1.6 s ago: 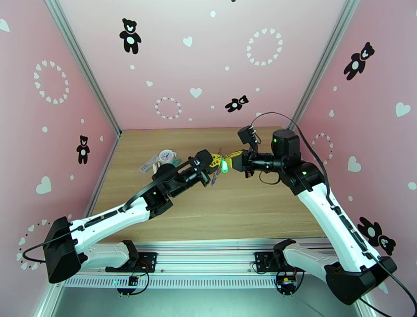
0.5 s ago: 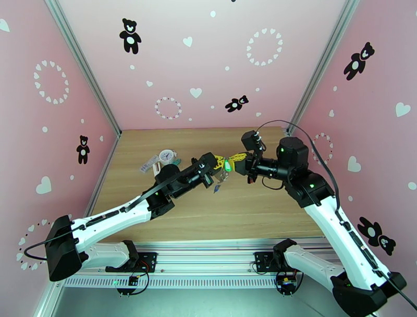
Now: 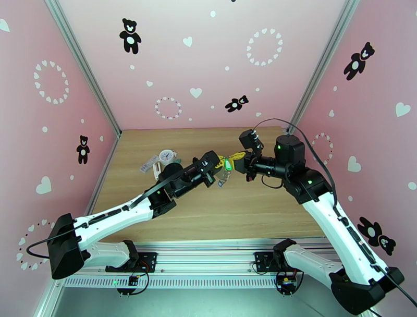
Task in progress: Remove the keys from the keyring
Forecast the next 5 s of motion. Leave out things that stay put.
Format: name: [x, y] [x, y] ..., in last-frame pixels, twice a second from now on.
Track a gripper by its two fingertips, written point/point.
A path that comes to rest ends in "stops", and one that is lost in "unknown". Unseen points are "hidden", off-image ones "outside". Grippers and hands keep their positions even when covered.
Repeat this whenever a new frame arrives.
key with blue tag: [221, 183] [221, 183] [221, 184] [222, 185] [221, 182] [220, 179] [221, 182] [222, 179] [225, 180] [227, 185] [227, 190]
left gripper: [225, 157]/[225, 160] [223, 159]/[226, 164] [222, 160]/[226, 167] [221, 162]/[227, 171] [223, 163]/[227, 169] [225, 164]/[227, 167] [225, 162]/[227, 164] [225, 159]/[226, 161] [219, 160]/[224, 167] [217, 161]/[225, 170] [223, 162]/[228, 168]

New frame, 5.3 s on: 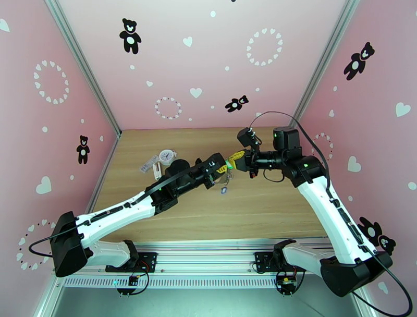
metal keyring plate with small rings: [222, 175] [222, 172] [222, 170] [220, 169] [220, 168] [217, 166] [215, 162] [212, 159] [207, 158] [198, 172] [198, 173]
key with green tag: [229, 164] [229, 164] [228, 163] [226, 160] [225, 159] [223, 164] [220, 170] [217, 176] [227, 173] [225, 186] [223, 185]
key with blue tag: [224, 189] [224, 183] [225, 182] [224, 182] [223, 185] hidden hidden hidden [210, 173] [201, 187] [205, 188]
left gripper: [225, 162]/[228, 166] [226, 163]/[228, 165] [226, 162]/[227, 164] [224, 159]/[225, 161] [223, 157]/[224, 159] [221, 153]/[221, 155] [218, 149]/[218, 151] [216, 145]/[216, 147] [208, 144]/[208, 145] [197, 157]/[197, 159] [195, 159]/[195, 161]
right gripper: [227, 159]/[228, 160] [227, 159]/[228, 160] [227, 157]/[228, 159] [226, 156]/[227, 158] [225, 156]/[226, 158] [223, 161]/[223, 162] [220, 166]/[221, 168] [218, 172]/[218, 174] [229, 168]/[230, 170] [228, 181]/[229, 183] [225, 181]/[226, 183]

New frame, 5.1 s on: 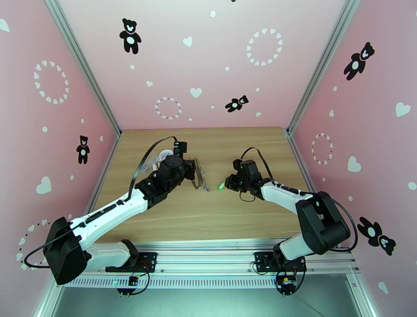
metal keyring plate with small rings: [197, 173] [197, 173] [197, 173] [199, 170] [201, 167] [202, 165] [203, 164] [204, 163] [208, 168] [216, 179] [226, 178]
key with blue tag: [206, 188] [207, 188] [206, 189] [209, 188] [211, 187] [214, 186] [213, 185] [213, 184] [215, 178] [218, 168] [219, 167]
left gripper: [195, 159]/[195, 161] [195, 159]/[195, 160] [195, 159]/[195, 160] [197, 155]/[197, 157] [199, 152]/[199, 154] [201, 149]/[201, 151] [201, 148]/[201, 150] [202, 147]/[202, 149] [195, 150]/[199, 152] [182, 157]/[192, 160] [179, 166]/[189, 170]
right gripper: [225, 181]/[225, 183] [225, 185]/[225, 187] [223, 182]/[224, 186] [222, 182]/[220, 189] [221, 182]/[216, 192] [219, 183]/[213, 194] [217, 182]/[212, 191] [215, 182]/[211, 188] [216, 177]/[213, 181] [218, 170]/[216, 172] [220, 169]/[219, 170]

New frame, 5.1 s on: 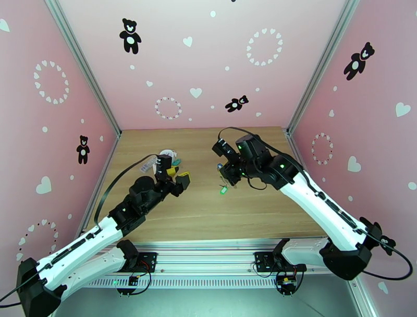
metal keyring plate with small rings: [228, 178] [216, 181] [208, 181] [209, 183] [212, 186] [214, 188] stops
key with blue tag: [220, 167] [216, 169] [216, 169] [217, 170] [218, 172] [219, 173] [219, 173] [219, 173] [219, 175] [218, 179] [220, 180]
left gripper: [178, 168]/[189, 172] [194, 171]/[200, 178] [206, 172]/[209, 180] [209, 173]/[212, 180] [211, 173]/[213, 180] [213, 173]/[215, 179] [214, 173]/[216, 179] [216, 173]/[218, 178] [217, 174]/[217, 176] stops
right gripper: [220, 168]/[220, 170] [216, 170]/[216, 172] [217, 170]/[216, 172] [218, 171]/[217, 173] [220, 172]/[219, 175] [221, 173]/[220, 176] [221, 173]/[220, 176] [221, 173]/[220, 176] [223, 174]/[222, 178] [228, 174]/[227, 180] [225, 171]/[225, 176]

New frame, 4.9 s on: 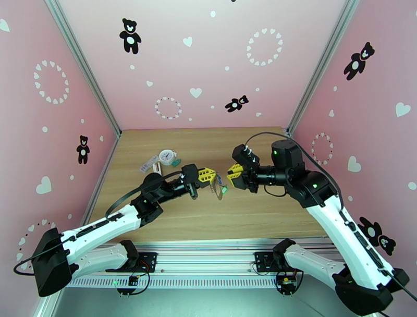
right gripper: [227, 171]/[227, 176] [220, 171]/[220, 175] [220, 170]/[218, 174] [220, 168]/[219, 173] [220, 167]/[220, 172] [220, 168]/[220, 171] [220, 168]/[220, 170] [219, 169]/[219, 171] [217, 171]/[217, 174] [217, 174]/[217, 176] [218, 175]/[218, 177]

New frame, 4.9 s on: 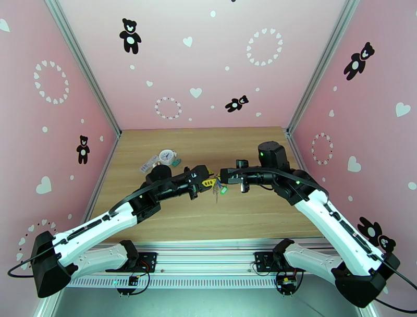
right gripper: [218, 175]/[218, 177] [218, 175]/[218, 177] [218, 173]/[218, 176] [218, 173]/[218, 175] [222, 170]/[221, 175] [227, 169]/[225, 181] [225, 172]/[223, 186] [223, 173]/[222, 187] [221, 173]/[221, 187] stops

